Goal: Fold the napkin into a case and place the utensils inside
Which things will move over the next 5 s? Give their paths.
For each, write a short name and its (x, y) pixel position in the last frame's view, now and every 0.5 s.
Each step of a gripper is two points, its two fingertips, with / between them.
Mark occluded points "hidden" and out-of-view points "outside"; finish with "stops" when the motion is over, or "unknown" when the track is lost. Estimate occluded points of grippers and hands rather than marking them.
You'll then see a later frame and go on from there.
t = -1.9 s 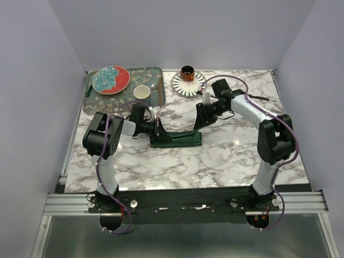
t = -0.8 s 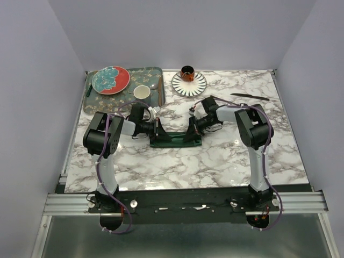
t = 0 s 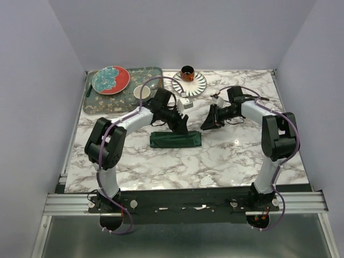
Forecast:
dark green napkin: (176, 140) (176, 140) (176, 140) (176, 140) (176, 140) (174, 142) (172, 144) stops
robot's left gripper: (184, 126)/(188, 134) (189, 131)/(192, 140) (192, 137)/(192, 140) (193, 134)/(194, 141) (192, 139)/(192, 141) (189, 145)/(189, 145) (187, 146)/(187, 146) (185, 149)/(185, 149) (180, 151)/(180, 151) stops
robot's right gripper: (201, 128)/(202, 129) (202, 131)/(204, 132) (202, 133)/(203, 134) (202, 134)/(203, 134) (202, 135)/(203, 135) (199, 136)/(201, 136) (193, 140)/(194, 141) (192, 144)/(193, 144) (191, 144)/(192, 144) (190, 140)/(192, 140) (188, 141)/(191, 139)

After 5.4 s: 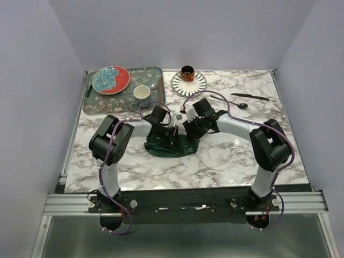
dark green napkin: (171, 146) (171, 146) (171, 145) (171, 143) (171, 140) (171, 138) stops
robot's left gripper: (182, 150)/(182, 150) (182, 150)/(182, 150) (182, 150)/(182, 150) (181, 148)/(181, 148) (185, 140)/(185, 140) (185, 140)/(185, 140) (187, 138)/(187, 138) (182, 136)/(184, 135) (160, 129)/(165, 129) (159, 131)/(163, 140) (162, 136)/(164, 144)

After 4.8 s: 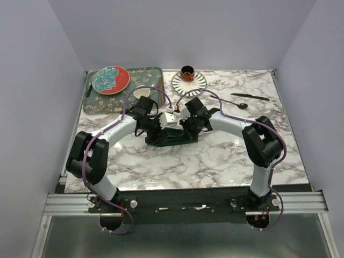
dark green napkin: (172, 137) (172, 137) (173, 134) (178, 131) (180, 130) (181, 131) (181, 132) (181, 132) (180, 132) (179, 134) (178, 136)
robot's left gripper: (162, 132)/(164, 142) (163, 137)/(164, 140) (165, 133)/(165, 133) (170, 126)/(170, 126) (173, 125)/(173, 125) (172, 127)/(172, 127) (172, 127)/(172, 127) (172, 128)/(172, 128) (172, 128)/(172, 128) (172, 130)/(172, 130) (173, 132)/(173, 132)
robot's right gripper: (187, 137)/(187, 137) (186, 137)/(186, 137) (187, 136)/(187, 136) (189, 136)/(189, 136) (191, 135)/(192, 135) (192, 131)/(193, 130) (186, 121)/(189, 120) (184, 123)/(187, 122) (182, 125)/(182, 125) (179, 131)/(179, 131) (178, 132)/(178, 132)

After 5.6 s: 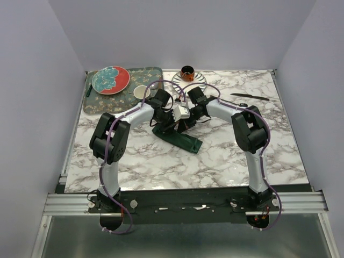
robot's left gripper: (173, 133)/(173, 133) (173, 133)/(173, 133) (173, 132)/(173, 132) (174, 132)/(174, 132) (172, 130)/(172, 130) (173, 131)/(173, 131) (174, 133)/(174, 133) (175, 131)/(175, 131) (175, 129)/(176, 130) (179, 136)/(179, 136) (188, 143)/(188, 143)
robot's right gripper: (178, 133)/(178, 133) (179, 128)/(183, 127) (178, 133)/(183, 131) (180, 135)/(182, 135) stops

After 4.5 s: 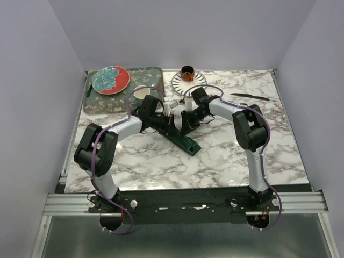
robot's left gripper: (180, 136)/(180, 136) (188, 143)/(188, 143) (193, 143)/(193, 143) (186, 135)/(186, 135) (162, 123)/(162, 123) (173, 132)/(173, 132) (176, 134)/(176, 134) stops
robot's right gripper: (181, 135)/(182, 135) (181, 135)/(182, 135) (183, 134)/(184, 134) (183, 134)/(184, 134) (181, 135)/(182, 134) (179, 133)/(180, 133) (179, 133)/(180, 131) (193, 114)/(195, 113) (195, 130)/(196, 131) (195, 134)/(196, 135) (196, 134)/(196, 135)

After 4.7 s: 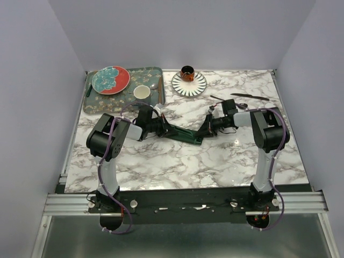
robot's left gripper: (177, 132)/(177, 132) (179, 130)/(180, 130) (181, 134)/(182, 134) (179, 130)/(181, 129) (166, 124)/(168, 124) (158, 123)/(160, 124) (158, 125)/(160, 125) (158, 125)/(161, 125) (159, 124)/(161, 124) (157, 123)/(159, 123) (155, 122)/(157, 122)
robot's right gripper: (195, 135)/(196, 136) (196, 134)/(196, 134) (195, 134)/(196, 134) (194, 135)/(195, 135) (190, 120)/(195, 117) (183, 126)/(187, 122) (183, 132)/(187, 128) (184, 134)/(187, 131) (184, 138)/(187, 133) (185, 135)/(186, 135) (189, 131)/(189, 131)

